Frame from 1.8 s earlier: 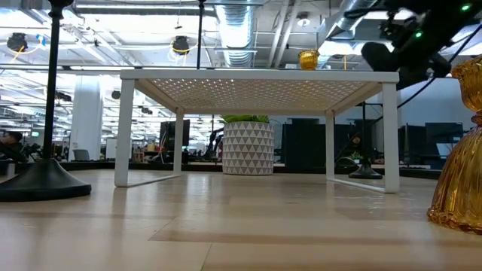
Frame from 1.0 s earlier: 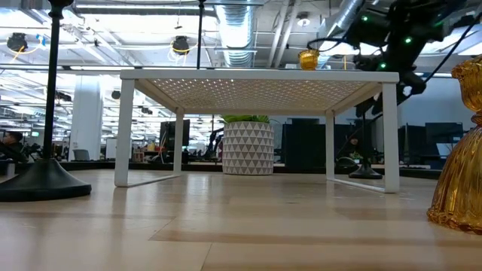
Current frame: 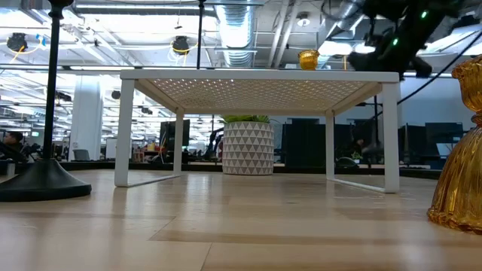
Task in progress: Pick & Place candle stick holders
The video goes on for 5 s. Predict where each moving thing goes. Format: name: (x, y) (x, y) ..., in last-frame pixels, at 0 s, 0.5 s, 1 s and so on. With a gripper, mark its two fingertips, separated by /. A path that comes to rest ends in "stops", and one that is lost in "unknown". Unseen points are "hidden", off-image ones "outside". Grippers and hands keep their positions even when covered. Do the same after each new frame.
black metal candlestick holder: (376, 111) (349, 58) (312, 21) (278, 17) (268, 24) (259, 32) (252, 35) (247, 36) (241, 38) stops
right gripper: (372, 81)/(379, 83) outside outside outside outside (245, 15)/(257, 14) (241, 19)/(254, 17) (236, 24)/(248, 22) (230, 30)/(243, 27) (233, 33)/(246, 29) (234, 32)/(245, 36)

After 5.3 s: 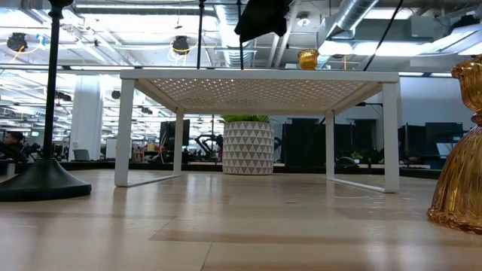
black metal candlestick holder: (50, 104) (50, 104) (50, 104) (50, 104) (50, 104) (50, 104) (50, 102) (51, 100) (95, 73) (150, 41) (198, 18)
right gripper: (235, 31)/(243, 41) (261, 20)/(266, 31) (290, 8)/(293, 15) outside outside outside outside outside outside outside outside
left gripper: outside outside outside (11, 45)/(41, 36) (3, 61)/(29, 37) (20, 87)/(40, 70) (38, 102)/(56, 96) (48, 106)/(63, 106) (91, 74)/(105, 75) (144, 33)/(155, 33) (190, 7)/(201, 6)

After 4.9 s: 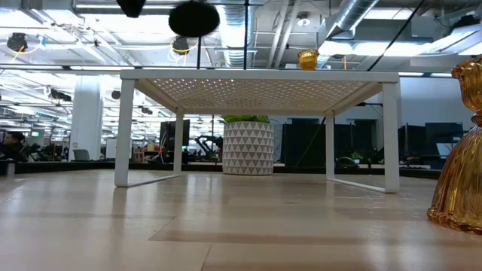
black metal candlestick holder: (194, 15) (213, 32) (214, 33) stops
left gripper: (185, 0)/(196, 0) (210, 34)/(220, 31) (212, 40)/(221, 37) (213, 45)/(223, 42) (214, 51)/(224, 47) (212, 56)/(223, 50) (193, 29)/(201, 20) (182, 14)/(188, 2) outside outside outside

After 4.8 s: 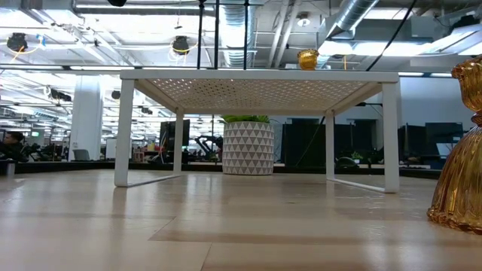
amber glass candlestick holder: (468, 148) (468, 148) (465, 148) (455, 148) (450, 148) (450, 148) (453, 139) (462, 116) (466, 81) (368, 14) (297, 15)
right gripper: outside outside outside outside (460, 75)/(477, 77) (449, 81)/(468, 80) (454, 70)/(469, 68) (462, 40)/(475, 39) (468, 15)/(480, 14) outside outside

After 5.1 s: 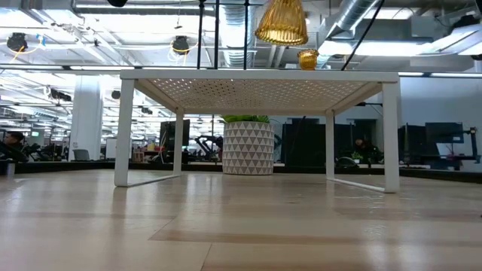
amber glass candlestick holder: (282, 15) (279, 20) (279, 32) (280, 38) (280, 38) (280, 38) (279, 38) (279, 39) (279, 43) (276, 48) (276, 49)
right gripper: outside (283, 0)/(291, 0) (281, 6)/(290, 6) (280, 11)/(289, 11) (281, 11)/(290, 11) (281, 11)/(290, 11) (280, 11)/(289, 11) (280, 12)/(289, 12) (279, 18)/(288, 18) (277, 24)/(286, 25) (279, 21)/(288, 23)

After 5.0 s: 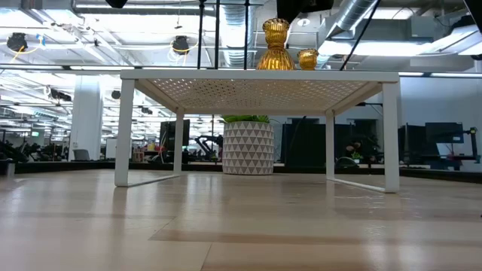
left gripper: outside outside outside outside (258, 17)/(263, 14) (271, 38)/(276, 33) outside outside outside outside outside

